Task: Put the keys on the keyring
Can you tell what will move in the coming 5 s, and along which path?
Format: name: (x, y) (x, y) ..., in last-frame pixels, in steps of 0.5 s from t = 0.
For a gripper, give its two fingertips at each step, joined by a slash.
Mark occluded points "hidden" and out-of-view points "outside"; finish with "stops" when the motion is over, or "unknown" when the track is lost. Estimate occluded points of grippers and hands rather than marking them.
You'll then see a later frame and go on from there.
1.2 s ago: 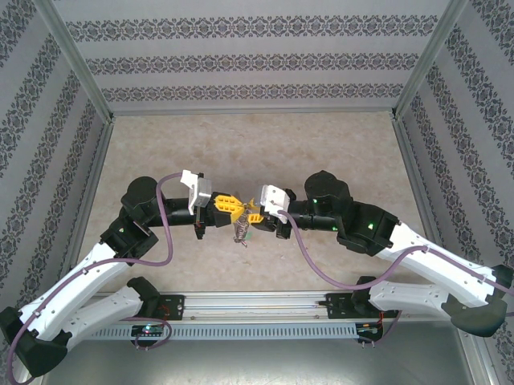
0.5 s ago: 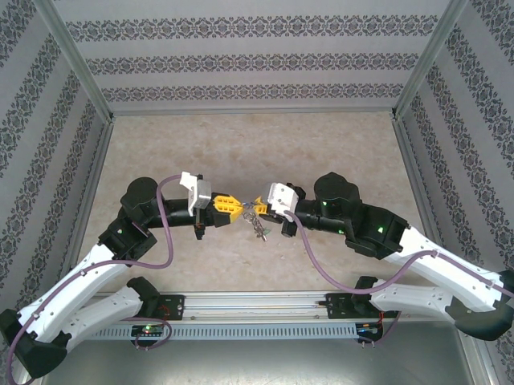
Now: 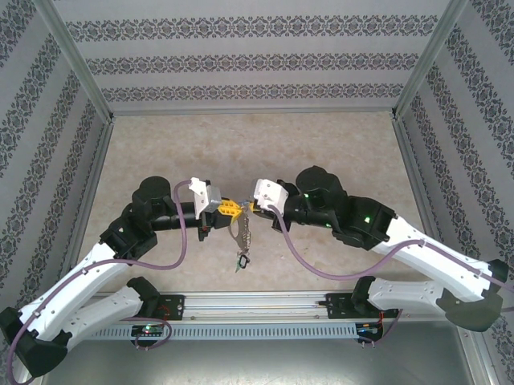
metal keyring plate with keys: (241, 231) (244, 219) (245, 225) (243, 227) (241, 227) (242, 224) (238, 224) stops
robot's left gripper: (242, 211)/(242, 212) (238, 208)/(238, 208) (236, 205)/(239, 212) (233, 202)/(236, 211) (237, 206)/(238, 210) (236, 206)/(237, 206) (233, 201)/(233, 201) stops
robot's right gripper: (251, 204)/(251, 203) (248, 200)/(248, 199) (247, 203)/(247, 202) (246, 205)/(246, 205) (246, 206)/(246, 205) (247, 205)/(247, 204) (249, 203)/(249, 203) (244, 205)/(244, 204) (239, 208)/(239, 207) (245, 203)/(245, 203) (248, 200)/(248, 200)

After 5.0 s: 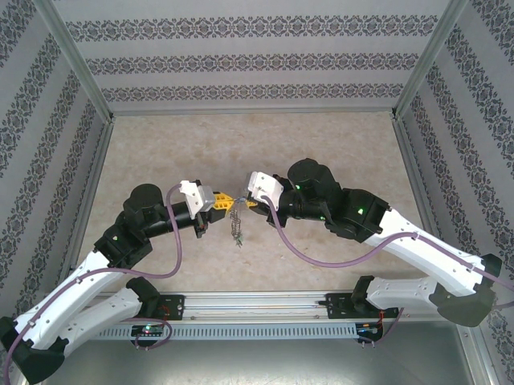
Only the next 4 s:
metal keyring plate with keys: (235, 222) (239, 212) hidden (230, 196) (241, 201) (250, 205) stops
key with blue tag: (242, 200) (243, 187) hidden hidden hidden (275, 212) stops
robot's left gripper: (233, 202)/(233, 202) (221, 191)/(231, 206) (204, 188)/(219, 202) (203, 190)/(218, 203) (209, 193)/(224, 207) (210, 192)/(234, 210) (167, 178)/(197, 183) (142, 187)/(172, 185) (151, 183)/(179, 183)
robot's right gripper: (248, 200)/(248, 200) (247, 179)/(247, 178) (236, 168)/(236, 167) (243, 185)/(243, 184) (269, 200)/(270, 200) (278, 205)/(298, 197) (325, 183)/(355, 182) (339, 186)/(368, 188) (332, 178)/(359, 179)

